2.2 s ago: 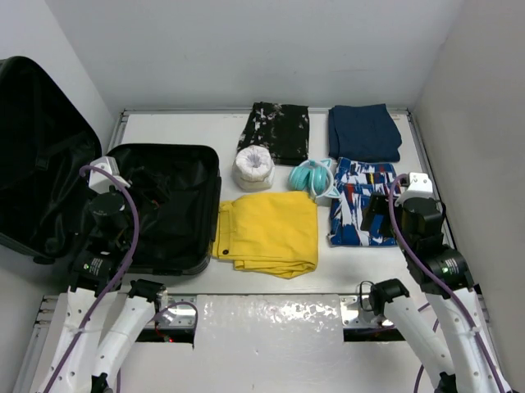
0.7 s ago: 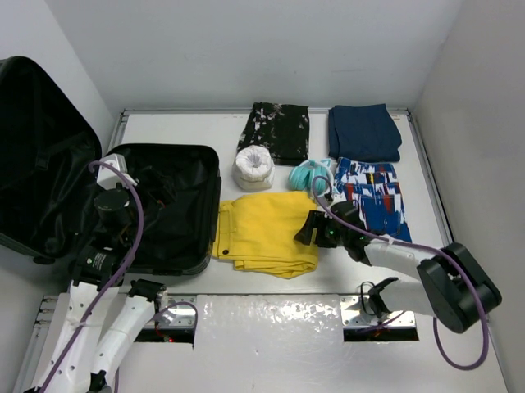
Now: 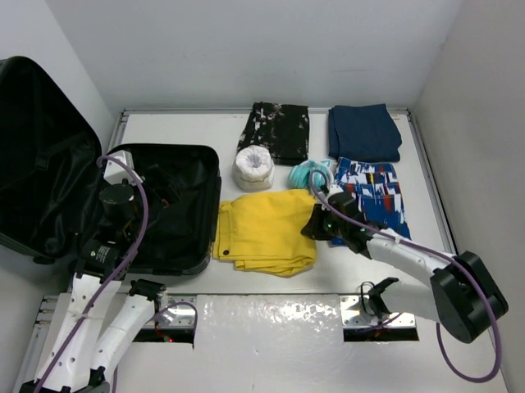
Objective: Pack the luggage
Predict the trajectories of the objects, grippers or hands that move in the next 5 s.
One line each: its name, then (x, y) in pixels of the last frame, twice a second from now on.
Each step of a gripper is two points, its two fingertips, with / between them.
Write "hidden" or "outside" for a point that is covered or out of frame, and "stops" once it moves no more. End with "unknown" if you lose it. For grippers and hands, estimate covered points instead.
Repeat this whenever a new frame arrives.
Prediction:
folded yellow garment: (267, 232) (248, 223) (230, 215) (209, 217) (184, 235) (164, 221) (158, 216) (167, 207) stops
robot's left gripper: (147, 188)/(176, 178) (142, 188)/(170, 177) (121, 197)/(148, 179) (68, 213)/(87, 187) (64, 223)/(83, 197) (61, 225)/(79, 200) (69, 224)/(89, 199) (85, 221)/(108, 197) (89, 218)/(112, 195) (136, 188)/(163, 171) (178, 164)/(202, 155)
robot's right gripper: (303, 230)/(305, 230) (283, 198)/(285, 197) (227, 179)/(229, 177) (180, 195)/(180, 193) (150, 224)/(150, 221) (133, 204)/(133, 202) (134, 186)/(135, 184) (174, 160)/(174, 158) (164, 165)/(171, 143) (235, 109)/(264, 92) (311, 192)/(341, 183)

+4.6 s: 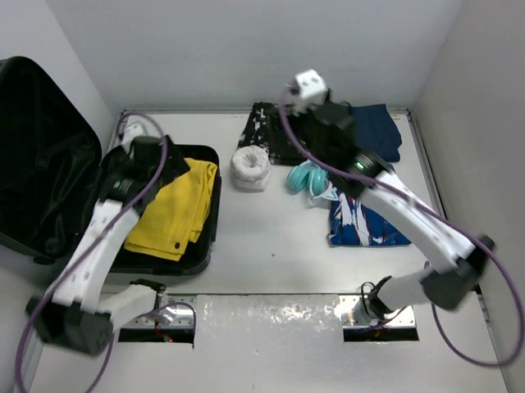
folded yellow garment: (171, 208) (171, 208) (166, 209) (159, 211) stops
blue, white and red patterned garment: (368, 203) (368, 203) (368, 203) (368, 203) (368, 203) (368, 203) (368, 203) (364, 205) (359, 207) (343, 215) (328, 223)
robot's left gripper: (153, 178)/(180, 163) (184, 166)/(207, 158) (203, 170)/(204, 169) (181, 174)/(182, 174) (175, 175)/(192, 162) (191, 180)/(194, 178) (179, 174)/(201, 159) (165, 180)/(191, 165) (164, 192)/(192, 183) (162, 195)/(190, 185) (170, 204)/(196, 194)
robot's right gripper: (271, 121)/(304, 109) (313, 202)/(342, 192) (307, 208)/(335, 197) (308, 209)/(335, 198) (314, 212)/(343, 202) (316, 212)/(345, 203) (329, 214)/(358, 209) (338, 226)/(367, 221) (318, 235)/(335, 235) (251, 216)/(273, 221) (274, 237)/(300, 229)

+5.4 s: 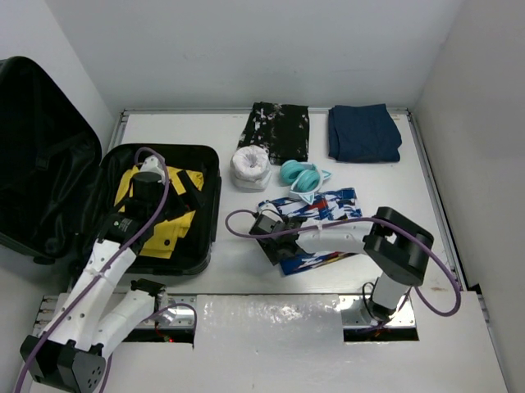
blue, white and red patterned garment: (315, 230) (315, 230) (314, 230) (314, 232) (294, 228) (259, 218) (206, 158) (167, 156) (156, 178) (152, 187) (151, 189)
robot's left gripper: (178, 206)/(204, 196) (213, 216)/(235, 206) (249, 232)/(271, 219) (269, 231)/(284, 222) (271, 227)/(272, 227) (250, 218)/(251, 218) (190, 114)/(191, 113) (140, 149)/(140, 148) (136, 196)/(136, 196) (147, 228)/(149, 203) (101, 205)/(113, 173)
robot's right gripper: (279, 254)/(292, 244) (284, 247)/(284, 247) (284, 242)/(284, 242) (279, 246)/(279, 246) (274, 252)/(294, 238) (320, 226)/(345, 215) (323, 220)/(352, 210) (329, 216)/(360, 206) (327, 217)/(358, 206) (318, 220)/(349, 208) (315, 220)/(345, 208)

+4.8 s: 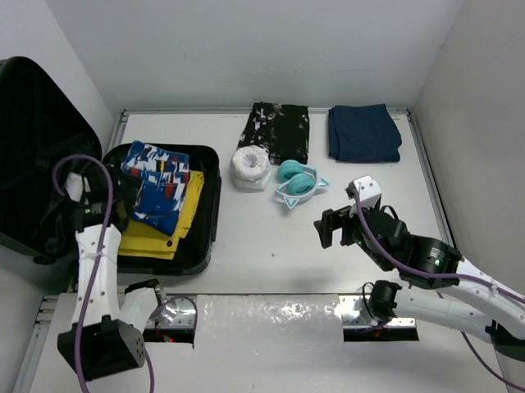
folded navy garment: (363, 133) (363, 133) (363, 133) (363, 133) (363, 133) (366, 139) (373, 168) (358, 197) (354, 205) (352, 204) (325, 215)
teal cat-ear headphones: (299, 183) (299, 183) (299, 183) (299, 183) (299, 183) (299, 183) (299, 183) (299, 183) (299, 183) (298, 183) (286, 177)
robot's left gripper: (125, 214)/(134, 185) (112, 189)/(127, 161) (151, 236)/(162, 213) (127, 186)/(142, 160) (142, 183)/(163, 165) (156, 191)/(179, 179) (156, 189)/(179, 178) (156, 191)/(179, 179) (156, 192)/(179, 180) (157, 192)/(180, 180) (160, 193)/(184, 181)
robot's right gripper: (315, 220)/(345, 208) (313, 219)/(344, 206) (306, 215)/(336, 206) (309, 203)/(336, 199) (336, 157)/(363, 157) (344, 151)/(363, 148) (359, 193)/(359, 194) (322, 200)/(342, 215) (339, 219)/(367, 216) (344, 236)/(354, 233) (282, 234)/(296, 235)

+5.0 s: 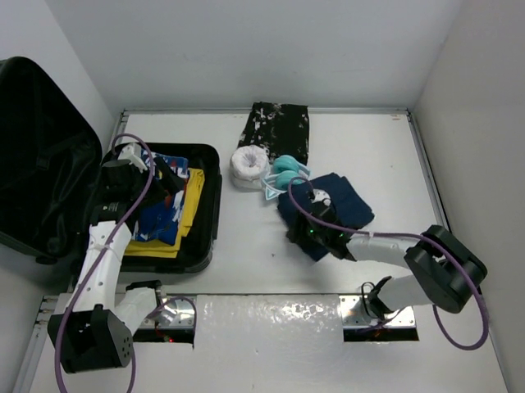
folded navy garment: (325, 214) (320, 222) (319, 223) (316, 226) (312, 228) (305, 230) (297, 225) (287, 207) (190, 127) (149, 170) (146, 178)
robot's left gripper: (160, 193)/(183, 181) (165, 193)/(188, 182) (167, 194)/(191, 184) (198, 206)/(218, 196) (246, 228)/(268, 216) (274, 224)/(294, 214) (284, 217)/(285, 216) (281, 193)/(282, 193) (177, 112)/(177, 111) (131, 195)/(131, 194) (130, 195)/(130, 194)
robot's right gripper: (287, 233)/(298, 234) (264, 225)/(291, 218) (295, 246)/(305, 241) (293, 247)/(293, 247) (290, 244)/(290, 244) (284, 245)/(284, 245) (280, 246)/(302, 236) (337, 219)/(365, 213) (332, 221)/(362, 212) (326, 221)/(355, 211) (318, 222)/(347, 212)

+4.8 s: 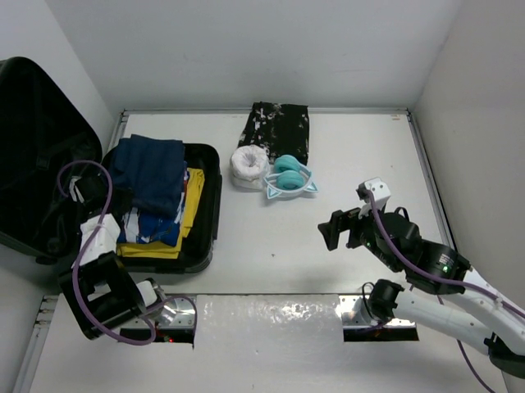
folded navy garment: (146, 175) (146, 182) stops
robot's left gripper: (131, 194)/(131, 193) (131, 203)/(133, 198) (90, 204)/(104, 176) (132, 136)/(146, 114) (151, 173)/(157, 149) (115, 165)/(123, 137) (129, 177)/(134, 151) (119, 197)/(122, 170) (130, 159)/(142, 134) (149, 170)/(162, 148) (133, 160)/(148, 135)
robot's right gripper: (319, 223)/(348, 212) (318, 223)/(346, 213) (316, 222)/(346, 212) (307, 212)/(337, 202) (309, 222)/(336, 214) (303, 221)/(328, 213) (301, 222)/(327, 214) (301, 221)/(326, 213) (301, 222)/(326, 214) (300, 224)/(325, 216) (305, 156)/(331, 157)

